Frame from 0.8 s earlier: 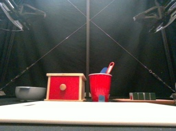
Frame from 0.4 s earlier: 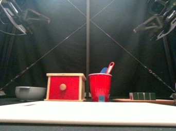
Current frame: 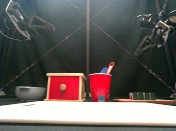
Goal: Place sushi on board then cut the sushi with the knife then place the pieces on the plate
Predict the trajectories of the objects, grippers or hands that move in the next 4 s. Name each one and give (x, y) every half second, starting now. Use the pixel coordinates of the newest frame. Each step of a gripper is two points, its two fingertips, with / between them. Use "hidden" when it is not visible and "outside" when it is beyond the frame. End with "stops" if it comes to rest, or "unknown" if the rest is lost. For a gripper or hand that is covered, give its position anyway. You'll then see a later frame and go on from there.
green toy sushi roll: (142, 96) (142, 96) (142, 96) (142, 96) (142, 96) (143, 91) (143, 84) (140, 78) (133, 76)
robot's left gripper: (53, 28)/(53, 28) (58, 37)/(58, 37) (58, 39)/(58, 39) (58, 39)/(58, 39) (58, 39)/(58, 39) (58, 39)/(58, 39) (58, 39)/(58, 39) (58, 39)/(58, 39) (57, 41)/(57, 41)
robot's right gripper: (136, 49)/(136, 50) (137, 67)/(137, 69) (141, 81)/(139, 81) (141, 88)/(138, 89) (140, 96)/(137, 95) (141, 97)/(138, 96) (139, 80)/(139, 84) (135, 71)/(139, 78) (127, 69)/(136, 78)

